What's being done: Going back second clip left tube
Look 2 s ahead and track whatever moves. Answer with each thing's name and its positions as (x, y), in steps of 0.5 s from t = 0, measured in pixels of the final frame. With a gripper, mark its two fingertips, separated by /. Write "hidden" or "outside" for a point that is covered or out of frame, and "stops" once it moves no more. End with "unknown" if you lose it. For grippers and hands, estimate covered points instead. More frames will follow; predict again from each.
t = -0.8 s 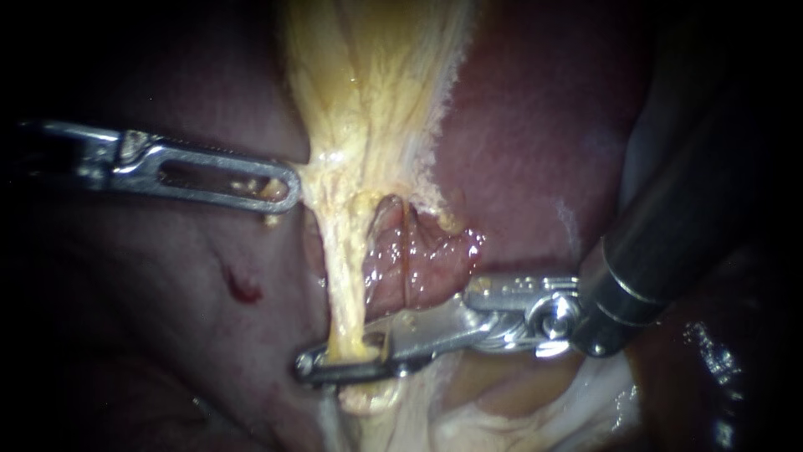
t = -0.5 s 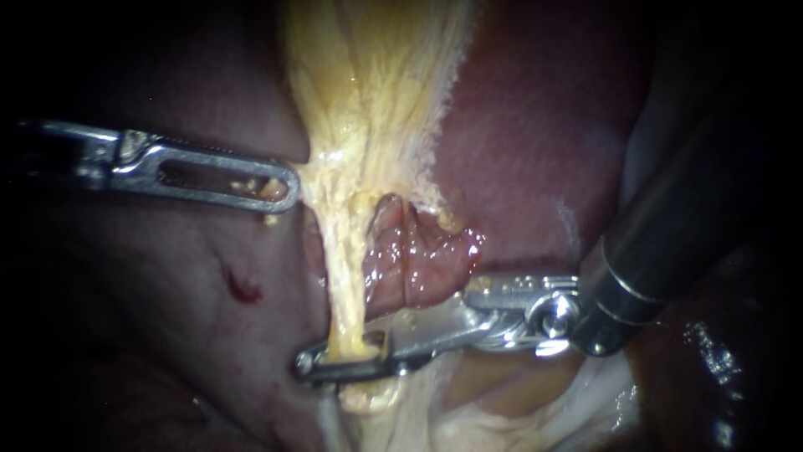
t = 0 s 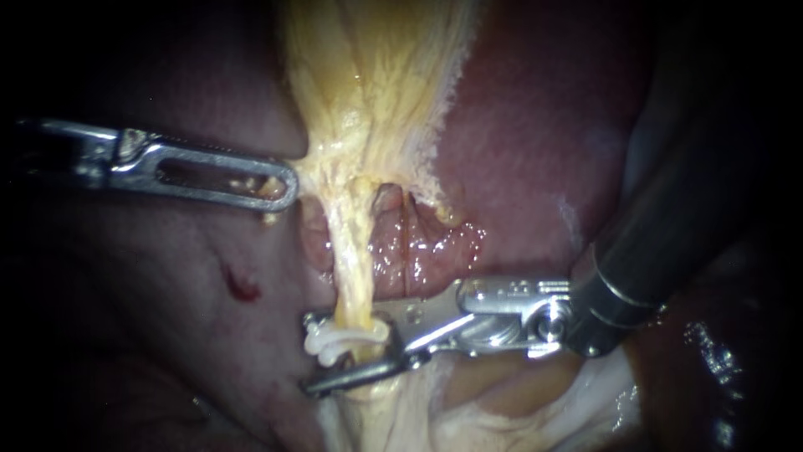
white surgical clip: (349, 347) (353, 339) (358, 333) (358, 333) (368, 335)
white surgical clip: (343, 334) (345, 324) (348, 316) (349, 316) (361, 316)
left gripper: (297, 188)/(294, 182) (296, 188)/(292, 181) (295, 187)/(291, 181) (299, 187)/(295, 181) (350, 207)/(346, 200)
right gripper: (307, 320)/(307, 388) (358, 287)/(360, 360) (414, 251)/(415, 329) (467, 220)/(470, 299) (473, 220)/(477, 299)

